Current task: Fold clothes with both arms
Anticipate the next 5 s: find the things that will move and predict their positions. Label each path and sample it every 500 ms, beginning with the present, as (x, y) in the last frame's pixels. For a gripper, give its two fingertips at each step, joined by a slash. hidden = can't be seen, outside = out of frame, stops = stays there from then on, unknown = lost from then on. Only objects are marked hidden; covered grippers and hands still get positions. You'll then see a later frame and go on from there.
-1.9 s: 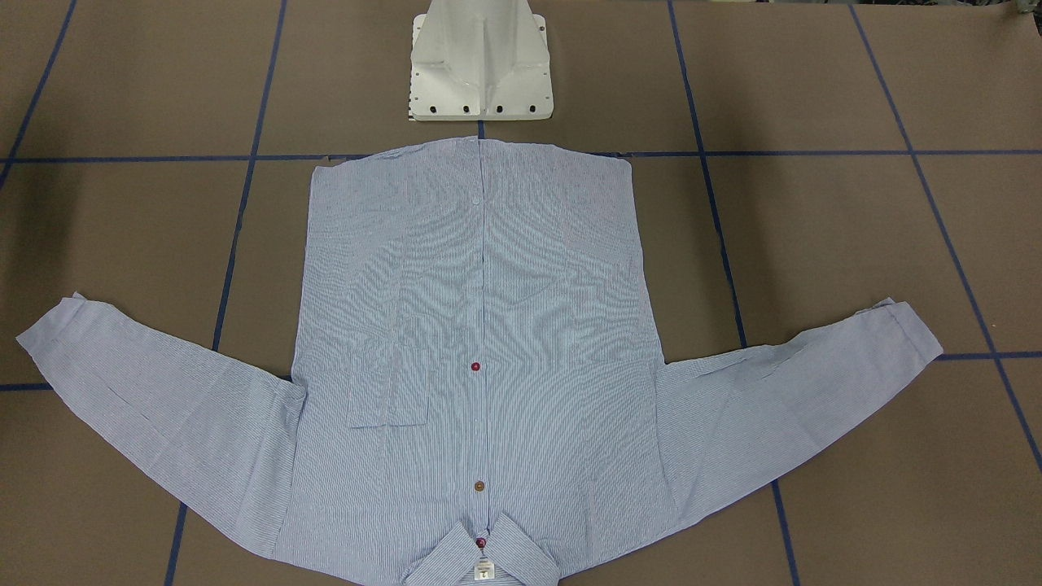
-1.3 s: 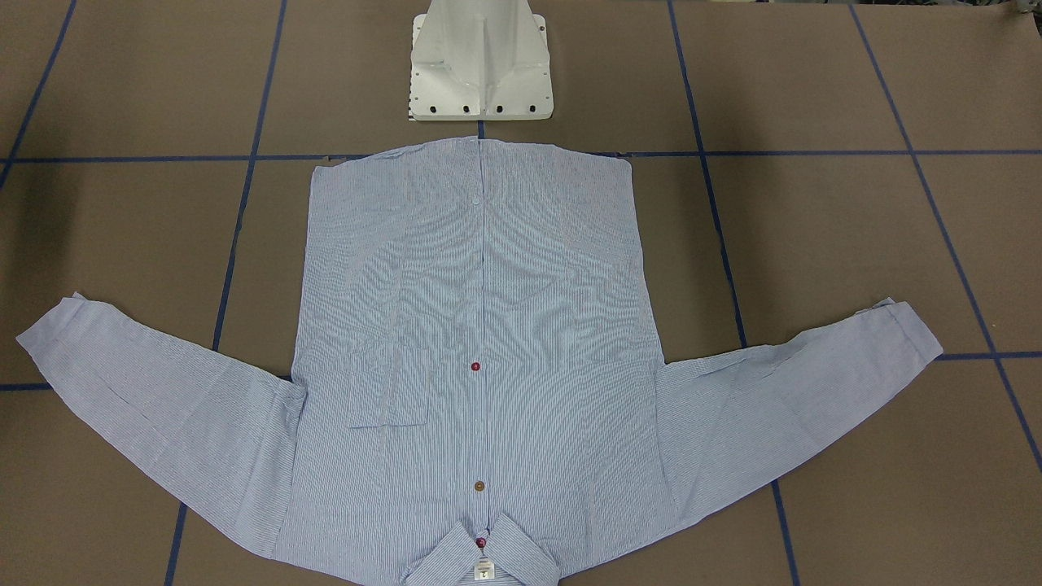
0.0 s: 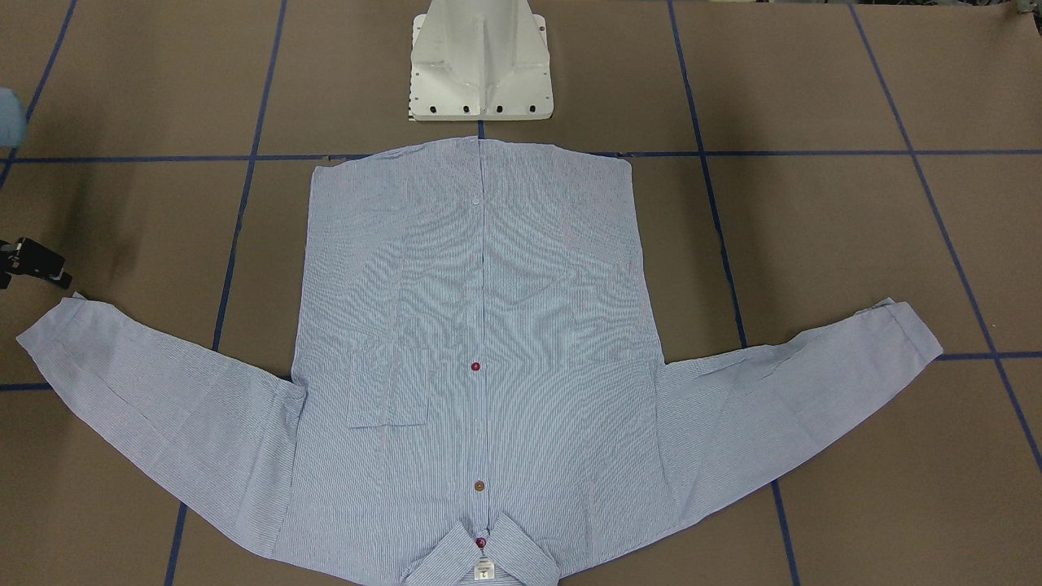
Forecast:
blue striped shirt: (479, 374) (479, 374) (479, 374) (479, 374) (479, 374) (485, 375) (504, 377) (522, 379) (529, 378) stops
robot's right gripper: (67, 285)/(11, 285) (79, 296)/(33, 288) (82, 304)/(44, 292) (81, 307)/(56, 300) (76, 307)/(62, 302) (76, 302)/(76, 302) (193, 322)/(193, 322) (407, 330)/(407, 330) (561, 348)/(561, 348) (588, 344)/(588, 344) (628, 352)/(595, 344)

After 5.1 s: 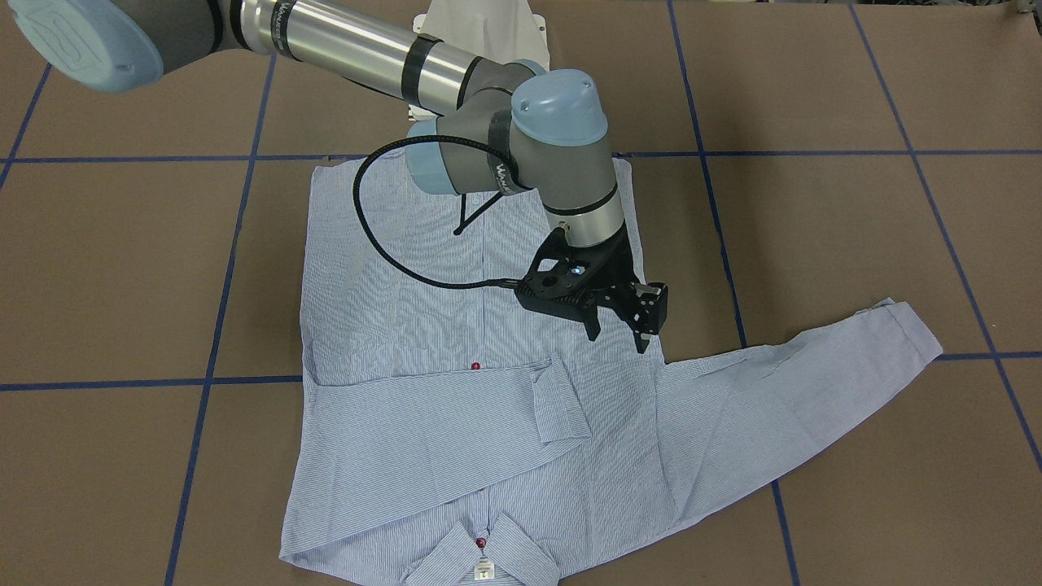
blue striped shirt: (534, 376) (534, 376) (534, 376) (534, 376) (534, 376) (534, 376) (534, 376) (532, 376) (523, 375) (504, 372) (486, 369)
robot's left gripper: outside outside (1028, 302)/(981, 299) (947, 318)/(915, 321) (921, 324)/(903, 328) (922, 320)/(904, 324) (919, 322)/(907, 324) (902, 323)/(902, 323) (846, 360)/(846, 361) (700, 393)/(700, 393) (480, 371)/(480, 371)
robot's right gripper: (639, 350)/(598, 340) (549, 381)/(493, 358) (360, 395)/(312, 370) (309, 398)/(262, 373) (301, 401)/(255, 376) (302, 402)/(255, 375) (300, 402)/(254, 376) (288, 408)/(243, 380) (216, 427)/(175, 394) (131, 423)/(89, 393) (90, 398)/(47, 375)

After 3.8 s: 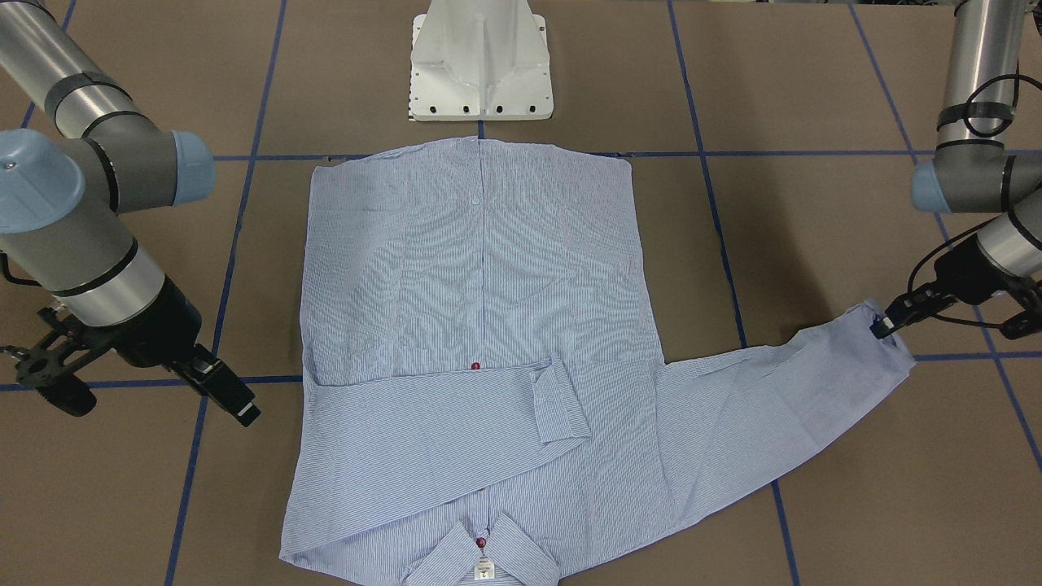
blue striped shirt: (531, 376) (512, 373) (493, 370) (482, 368) stops
robot's left gripper: (873, 336)/(873, 336) (786, 387)/(786, 387) (558, 383)/(558, 383) (414, 358)/(414, 358) (371, 333)/(370, 333) (381, 313)/(336, 324) (469, 257)/(414, 259) (602, 231)/(549, 220) (652, 240)/(600, 231) stops
robot's right gripper: (251, 419)/(208, 389) (165, 431)/(124, 399) (98, 404)/(54, 380) (86, 396)/(43, 374) (84, 397)/(41, 375) (98, 390)/(56, 368) (238, 286)/(198, 271) (296, 195)/(259, 182) (319, 173)/(284, 157) (329, 171)/(295, 155) (338, 174)/(308, 159)

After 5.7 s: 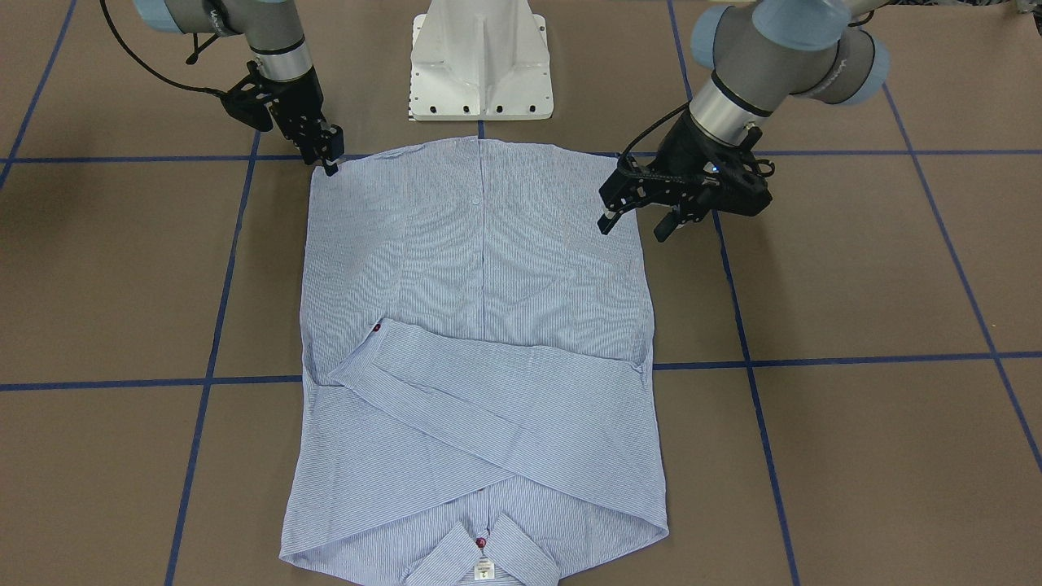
robot's left gripper: (655, 239)/(603, 231) (655, 239)/(603, 231) (650, 235)/(600, 231) (645, 194)/(599, 193) (646, 166)/(604, 173) (642, 158)/(607, 166) (638, 159)/(606, 166) (636, 161)/(608, 168) (636, 163)/(609, 170) (635, 167)/(611, 173) (619, 168)/(618, 168)

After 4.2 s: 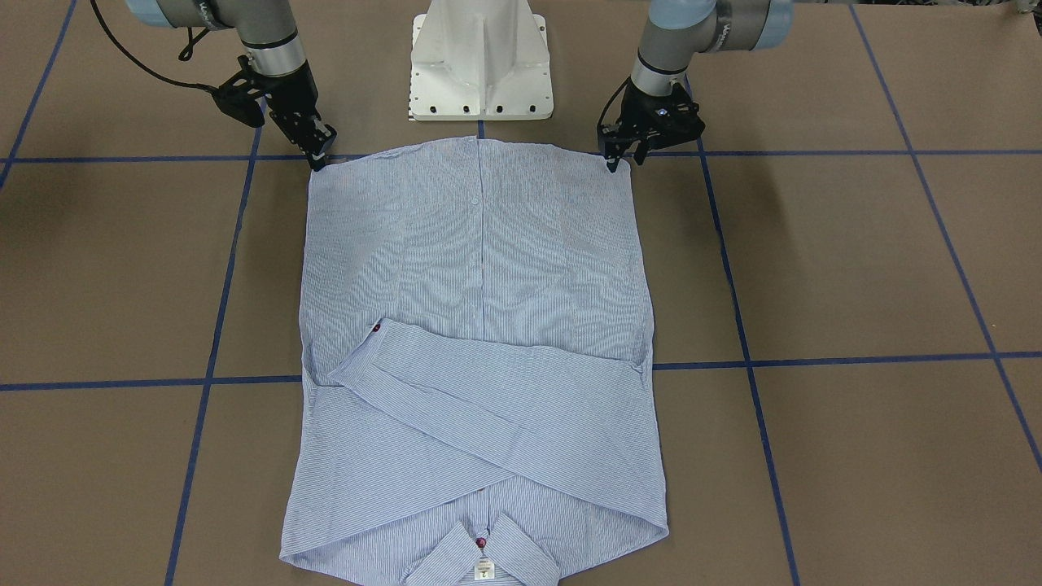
blue striped shirt: (475, 366) (477, 362) (478, 357) (479, 354) (479, 357) (480, 361) (481, 370) (484, 404) (484, 415) (484, 426) (484, 431)
robot's left gripper: (636, 165)/(610, 171) (628, 169)/(614, 172) (619, 162)/(618, 162) (628, 131)/(628, 131) (624, 117)/(623, 117) (653, 154)/(653, 154) (678, 196)/(677, 196) (683, 282)/(683, 282) (690, 367)/(690, 367) (691, 430)/(691, 430) (695, 459)/(695, 460)
robot's right gripper: (320, 170)/(319, 170) (319, 170)/(319, 170) (321, 169)/(320, 168) (315, 141)/(314, 140) (304, 139)/(303, 138) (294, 164)/(293, 164) (273, 185)/(273, 185) (289, 246)/(289, 246) (269, 365)/(269, 364) (272, 439)/(271, 439) (282, 466)/(282, 466)

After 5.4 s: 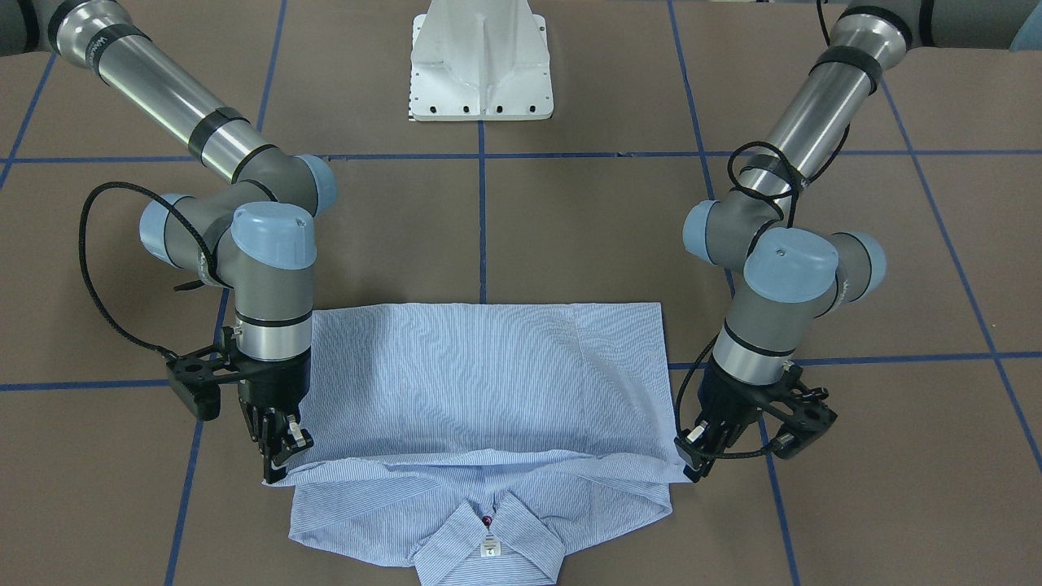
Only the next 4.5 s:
blue striped shirt: (484, 433) (481, 434) (480, 435) (480, 435) (480, 435) (480, 435) (480, 431) (470, 401) (443, 313) (415, 225)
robot's left gripper: (696, 475)/(694, 476) (724, 481)/(695, 497) (743, 459)/(714, 473) (752, 436)/(723, 447) (752, 435)/(723, 446) (753, 434)/(723, 446) (753, 433)/(723, 445) (750, 417)/(720, 428) (721, 361)/(694, 368) (663, 273)/(638, 279)
robot's right gripper: (276, 480)/(275, 480) (283, 498)/(273, 487) (283, 500)/(248, 461) (304, 364)/(274, 339) (318, 345)/(295, 317) (322, 343)/(303, 316) (318, 337)/(312, 328) (346, 258)/(346, 258) (367, 105)/(366, 104) (368, 63)/(353, 53)

